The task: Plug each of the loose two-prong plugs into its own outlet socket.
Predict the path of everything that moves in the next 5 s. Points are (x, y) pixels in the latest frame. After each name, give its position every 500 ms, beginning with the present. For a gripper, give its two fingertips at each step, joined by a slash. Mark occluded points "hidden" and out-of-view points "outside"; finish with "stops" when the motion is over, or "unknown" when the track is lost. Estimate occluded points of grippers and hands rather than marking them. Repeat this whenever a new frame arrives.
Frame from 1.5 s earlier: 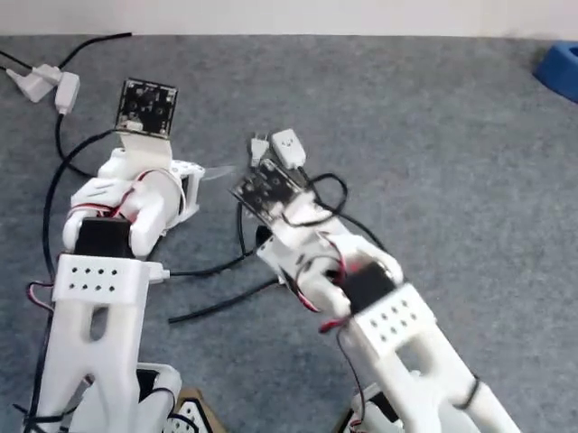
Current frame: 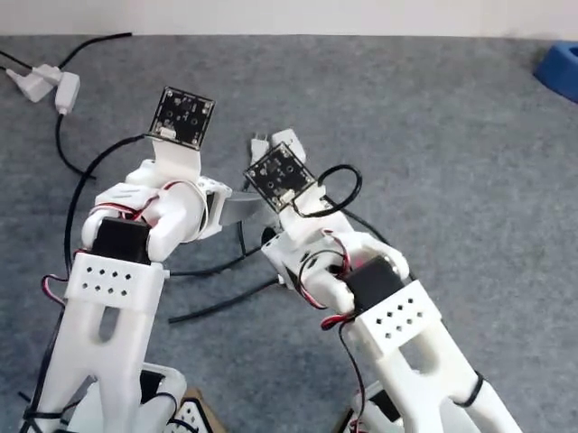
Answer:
left gripper: (179, 220)/(264, 197) (177, 220)/(261, 196) (174, 220)/(258, 196) (170, 228)/(250, 206) (163, 240)/(237, 222) (161, 245)/(233, 230) stops
right gripper: (296, 258)/(306, 250) (303, 255)/(313, 247) (309, 252)/(319, 245) (318, 254)/(327, 245) (328, 259)/(336, 246) (335, 261)/(347, 236) (339, 255)/(360, 224) (347, 254)/(373, 220) (345, 260)/(369, 226) (341, 267)/(364, 233) (347, 265)/(370, 232)

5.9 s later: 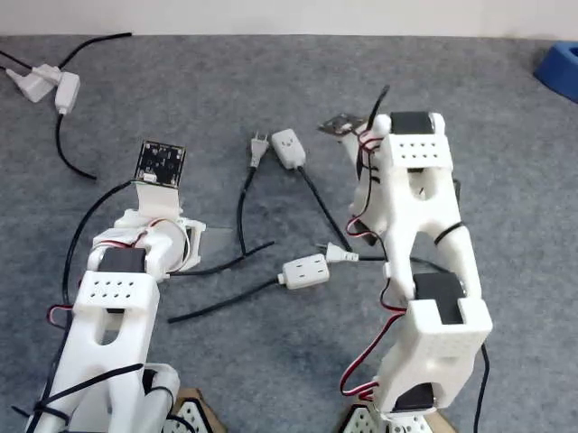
left gripper: (161, 245)/(233, 228) (161, 245)/(233, 228) (161, 245)/(233, 228) (161, 245)/(233, 228) (161, 245)/(233, 228) (161, 245)/(233, 228) (161, 245)/(233, 228) (163, 242)/(237, 224) (197, 235)/(275, 223) (215, 236)/(296, 228) (215, 243)/(298, 236)
right gripper: (373, 244)/(397, 216) (355, 261)/(375, 229) (337, 278)/(352, 241) (342, 270)/(351, 242) (346, 268)/(352, 245) (345, 262)/(350, 247) (342, 261)/(351, 247) (345, 238)/(357, 229) (325, 235)/(337, 226) (312, 256)/(323, 247) (316, 268)/(327, 259)

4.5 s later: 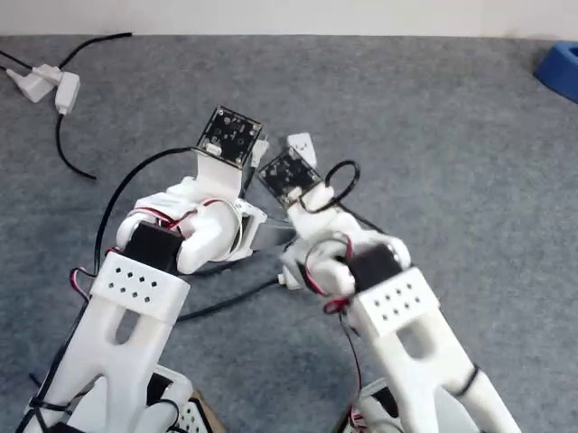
white two-prong plug with black cord: hidden hidden hidden hidden hidden (328, 227) (341, 232) (339, 228) (338, 226) (340, 226) (340, 219)
left gripper: (215, 236)/(296, 228) (215, 243)/(298, 236) (194, 239)/(276, 226) (179, 237)/(259, 220) (177, 242)/(254, 225) (176, 246)/(252, 230) (179, 247)/(255, 233) stops
right gripper: (312, 256)/(323, 247) (316, 268)/(327, 259) (318, 267)/(329, 258) (315, 262)/(326, 253) (309, 259)/(320, 250) (307, 257)/(317, 247) (323, 262)/(320, 249) (323, 257)/(318, 244) (322, 254)/(317, 241) (325, 254)/(319, 241) (325, 246)/(319, 233)

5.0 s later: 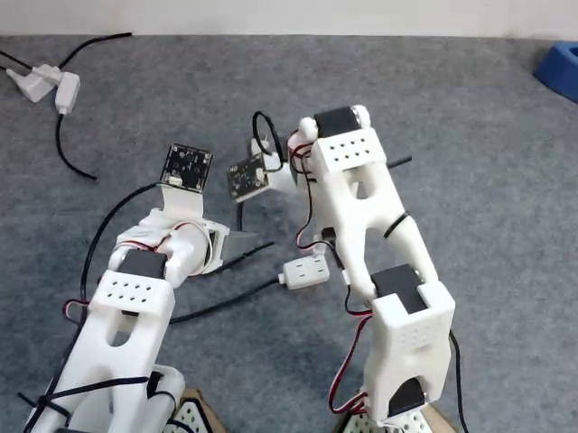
white two-prong plug with black cord: (340, 219) hidden hidden hidden hidden hidden (321, 235) (321, 235) (322, 235) (341, 248) (338, 235)
left gripper: (182, 247)/(258, 234) (163, 231)/(242, 204) (147, 209)/(234, 174) (164, 208)/(248, 180) (181, 206)/(262, 185) (188, 208)/(267, 190) (189, 209)/(267, 192) (190, 211)/(268, 194) (194, 215)/(271, 201) (173, 204)/(249, 184) (175, 218)/(247, 203)
right gripper: (325, 246)/(319, 233) (294, 215)/(306, 206) (293, 204)/(304, 195) (290, 209)/(302, 200) (288, 214)/(299, 205) (287, 216)/(298, 207) (287, 216)/(298, 207) (287, 216)/(298, 207) (289, 216)/(300, 207) (308, 239)/(318, 228) (316, 251)/(314, 239)

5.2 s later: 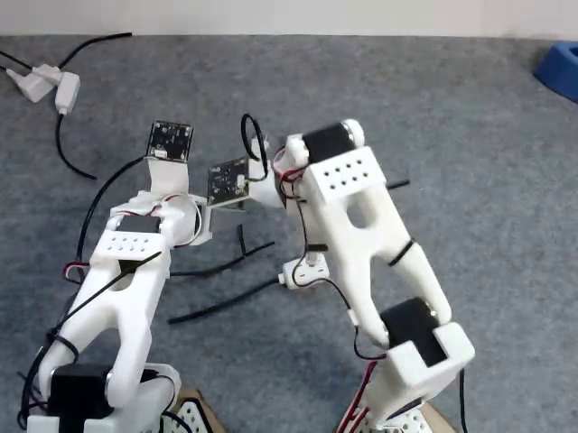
right gripper: (319, 256)/(312, 244) (321, 260)/(314, 247) (324, 261)/(317, 248) (329, 262)/(322, 249) (329, 262)/(322, 250) (326, 265)/(319, 253) (324, 264)/(316, 252) (321, 262)/(313, 250) (321, 262)/(313, 250) (321, 265)/(313, 252) (323, 268)/(316, 255)

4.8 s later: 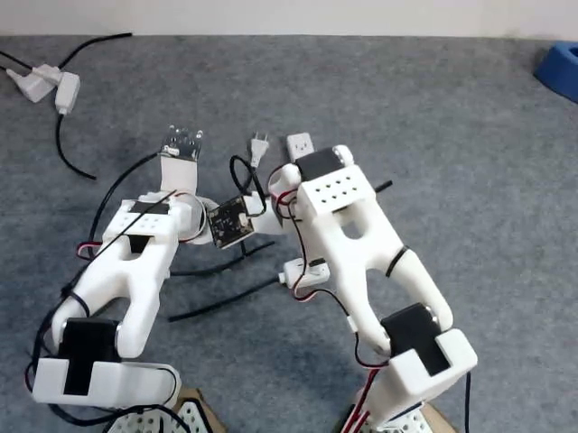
white two-prong plug with black cord: (337, 240) (343, 238) (338, 239) (331, 236) (334, 210) (332, 206) (322, 235) (318, 251) (321, 249) (318, 250) (322, 254)
left gripper: (181, 226)/(249, 219) (181, 226)/(249, 219) (181, 226)/(250, 220) (182, 225)/(251, 221) (182, 225)/(251, 219) (177, 221)/(245, 212) (162, 213)/(228, 197) (152, 207)/(217, 186) (151, 207)/(215, 184) (151, 207)/(215, 184) (151, 214)/(215, 194)
right gripper: (321, 269)/(313, 256) (327, 266)/(320, 253) (322, 267)/(315, 255) (313, 261)/(308, 249) (309, 216)/(315, 206) (305, 205)/(314, 195) (301, 246)/(304, 233) (301, 269)/(298, 255) (305, 268)/(300, 253) (302, 269)/(298, 255) (306, 265)/(306, 253)

